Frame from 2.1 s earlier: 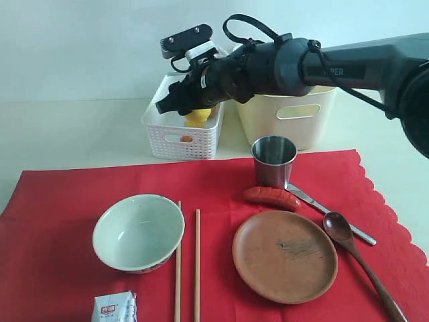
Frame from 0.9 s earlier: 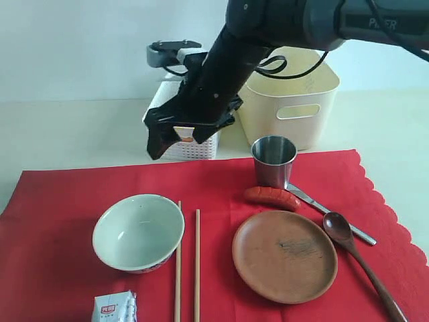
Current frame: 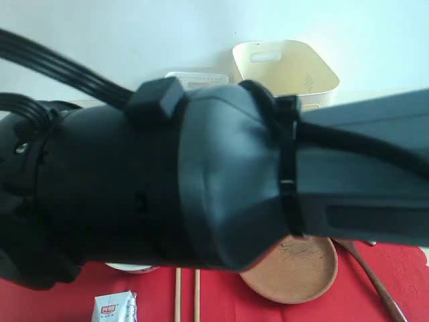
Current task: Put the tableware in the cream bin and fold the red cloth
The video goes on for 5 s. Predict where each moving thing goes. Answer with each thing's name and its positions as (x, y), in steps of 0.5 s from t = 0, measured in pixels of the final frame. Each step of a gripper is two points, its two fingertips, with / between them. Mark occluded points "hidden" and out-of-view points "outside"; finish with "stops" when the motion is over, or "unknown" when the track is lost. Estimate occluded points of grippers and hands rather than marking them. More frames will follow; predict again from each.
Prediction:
robot's right gripper: outside outside outside outside outside outside outside outside/(105, 268) outside/(162, 302) outside/(150, 314) outside

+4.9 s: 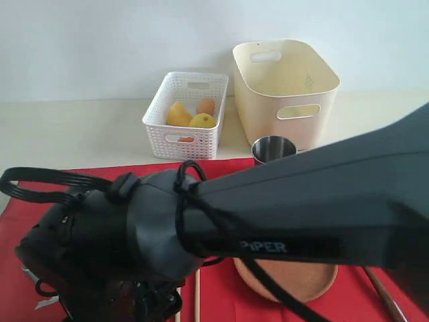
blue and white milk carton: hidden hidden (131, 301) (183, 171) (212, 83) (193, 69) (175, 82) (182, 109) (180, 120) stops
robot's right gripper: outside outside outside/(115, 289) (112, 155)/(161, 124) (202, 59)/(241, 45) (163, 70)/(193, 58) (156, 83)/(182, 73) (162, 99)/(186, 86) (156, 104)/(184, 94) (222, 83)/(222, 83) (275, 113)/(275, 113)

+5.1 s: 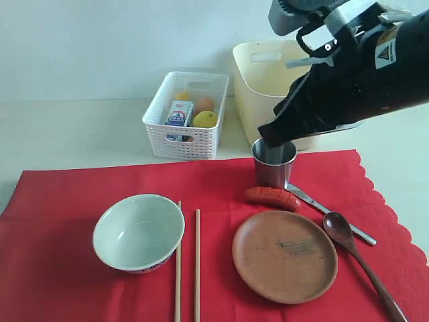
red sausage: (272, 198) (272, 198) (272, 198) (272, 198) (271, 194) (239, 184) (205, 123) (188, 97) (185, 118) (182, 138) (182, 138)
brown round plate: (285, 257) (285, 257) (285, 257) (286, 260) (286, 260) (285, 266) stops
robot's right gripper: (279, 114)/(280, 114) (286, 205)/(308, 191) (271, 202)/(303, 187) (264, 209)/(291, 195) (268, 207)/(284, 199) (245, 208)/(261, 200) (202, 143)/(219, 137) (175, 94)/(191, 89) (177, 123)/(205, 116) (180, 100)/(219, 89) (203, 81)/(245, 67)

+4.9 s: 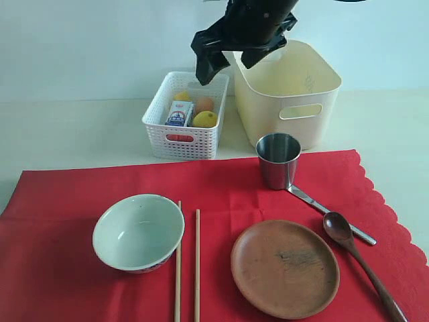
robot's right gripper: (200, 80)/(243, 66) (224, 94)/(266, 76) (267, 131)/(310, 112) (313, 157)/(360, 134) (307, 174)/(352, 152) (296, 187)/(339, 167) (291, 162)/(333, 149) (298, 160)/(339, 151) (297, 156)/(336, 146) (283, 141)/(320, 132) (278, 154)/(309, 147)

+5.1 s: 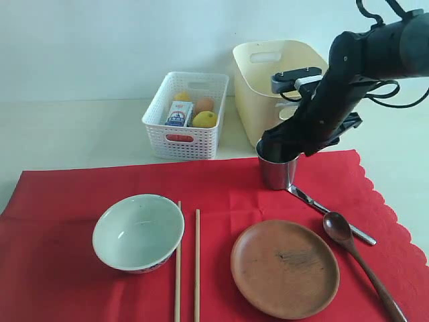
steel cup: (278, 161) (280, 125) (282, 89) (284, 54) (286, 76) (288, 99) (290, 113) stops
robot's right gripper: (282, 157)/(304, 153) (291, 116)/(296, 116) (305, 41)/(310, 41) (297, 47)/(301, 47) (290, 70)/(294, 70) (296, 101)/(300, 101) (279, 90)/(318, 88) (314, 29)/(360, 21) (332, 67)/(380, 55) (364, 185)/(412, 170) (344, 247)/(382, 228)

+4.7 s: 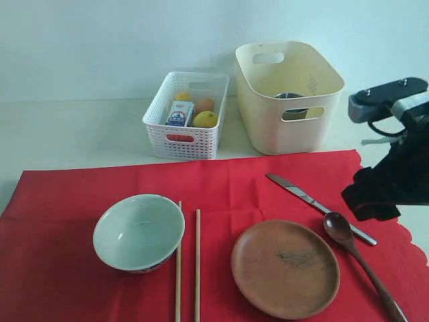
dark wooden spoon: (362, 263) (362, 263) (360, 264) (361, 258) (368, 225) (322, 148) (299, 51) (294, 36) (281, 92) (278, 106) (278, 106)
robot's right gripper: (355, 211)/(400, 195) (347, 264)/(378, 241) (354, 283)/(373, 270) (361, 291)/(375, 283) (379, 258)/(386, 253) (319, 170)/(327, 168) (284, 57)/(292, 55) (291, 42)/(298, 42) (269, 78)/(299, 71) (308, 70)/(349, 62) (329, 192)/(342, 185)

